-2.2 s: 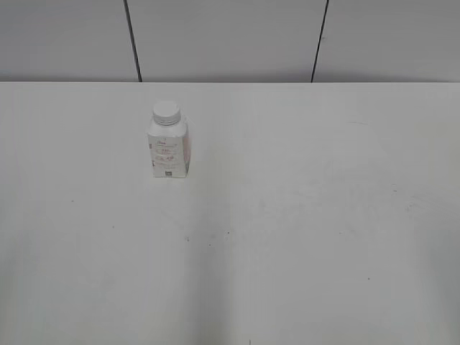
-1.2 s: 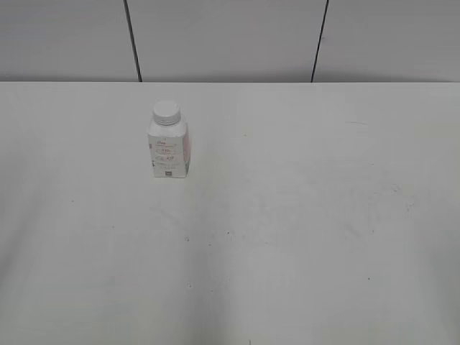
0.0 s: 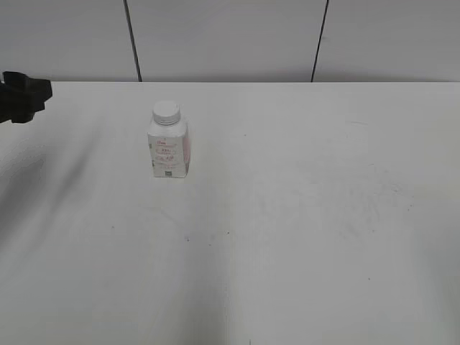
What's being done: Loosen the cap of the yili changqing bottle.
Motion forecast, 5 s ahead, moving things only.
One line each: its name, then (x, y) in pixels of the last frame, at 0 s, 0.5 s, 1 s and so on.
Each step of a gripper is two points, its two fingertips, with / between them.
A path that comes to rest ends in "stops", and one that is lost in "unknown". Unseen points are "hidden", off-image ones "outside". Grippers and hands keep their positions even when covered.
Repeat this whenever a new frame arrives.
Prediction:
white Yili Changqing bottle: (169, 143) (169, 143) (169, 143) (169, 143) (169, 143) (169, 143) (169, 143) (172, 144) (192, 145) (224, 157) (231, 173)
white bottle cap: (166, 111) (166, 111) (166, 111) (166, 111) (166, 111) (166, 111) (166, 111) (169, 112) (190, 112) (223, 124) (230, 141)
robot's left gripper: (10, 82)/(45, 85) (61, 96)/(86, 109) (106, 108)/(118, 135) (126, 121)/(132, 148) (163, 133)/(166, 159) (181, 138)/(183, 162) (181, 141)/(182, 161) (181, 143)/(182, 158) (202, 145)/(203, 161) (241, 157)/(242, 175) (241, 175)/(244, 193)

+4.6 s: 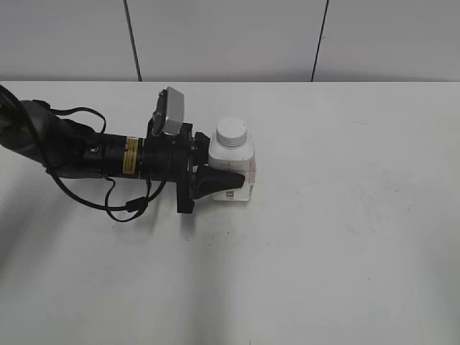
white Yili Changqing bottle: (232, 163) (230, 177) (229, 188) stops
white bottle cap: (231, 130) (229, 145) (229, 156) stops
robot's left gripper: (244, 161)/(246, 179) (241, 176)/(244, 194) (241, 185)/(243, 204) stops
robot's right gripper: outside outside outside outside outside outside outside outside (408, 97)/(451, 111) (298, 104)/(339, 117) (230, 124)/(270, 134)

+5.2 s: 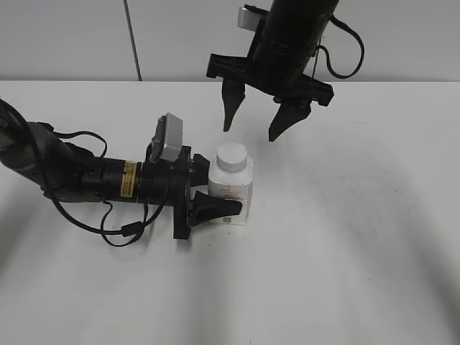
white bottle cap: (231, 155) (231, 155) (231, 155) (231, 155) (231, 155) (231, 155) (231, 155) (230, 152) (228, 148) (230, 131) (262, 109)
robot's right gripper: (226, 129)/(266, 137) (214, 142)/(254, 148) (208, 157)/(248, 162) (213, 158)/(243, 162) (216, 163)/(241, 157) (223, 169)/(234, 152) (230, 171)/(227, 150) (233, 171)/(224, 150) (231, 161)/(219, 140) (225, 148)/(216, 127) (252, 123)/(257, 102)

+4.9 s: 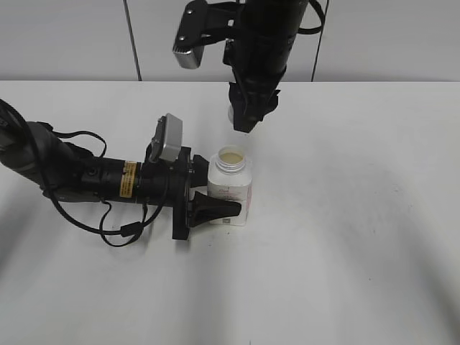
white bottle cap: (243, 114) (320, 96) (361, 141) (400, 184) (402, 188) (401, 191) (399, 195) stops
robot's left gripper: (241, 187)/(243, 209) (241, 187)/(243, 209) (241, 187)/(243, 208) (241, 187)/(243, 208) (241, 187)/(243, 208) (241, 187)/(243, 208) (241, 187)/(243, 208) (241, 183)/(244, 215) (244, 170)/(243, 204) (235, 139)/(233, 174) (187, 108)/(191, 134)
robot's right gripper: (242, 128)/(243, 106) (309, 104)/(326, 96) (361, 140)/(382, 140) (384, 188)/(407, 187) (389, 194)/(411, 192) (385, 195)/(409, 194) (382, 190)/(414, 190) (383, 169)/(415, 170) (387, 155)/(420, 156) (385, 123)/(419, 127) (385, 71)/(418, 77)

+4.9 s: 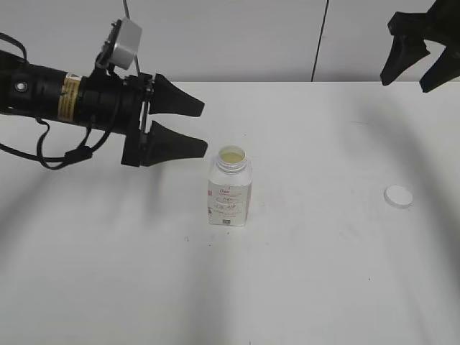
robot's left gripper: (204, 114)/(206, 145) (128, 96)/(150, 107) (90, 80)/(121, 80) (105, 85)/(133, 84) (77, 76)/(109, 76) (35, 66)/(73, 65) (34, 66)/(72, 64) (32, 66)/(70, 64) (36, 67)/(73, 63) (36, 67)/(73, 64) (51, 68)/(87, 67)
robot's right gripper: (385, 82)/(418, 88) (390, 51)/(424, 57) (403, 25)/(438, 32) (408, 23)/(443, 28) (456, 0)/outside outside outside outside stops

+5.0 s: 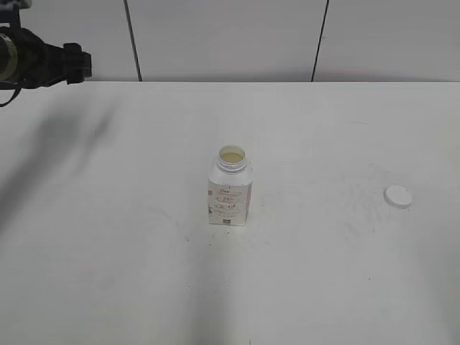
robot's left gripper: (51, 68)/(87, 67) (46, 60)/(84, 60) (18, 64)/(61, 64) outside/(26, 102) outside outside outside stops

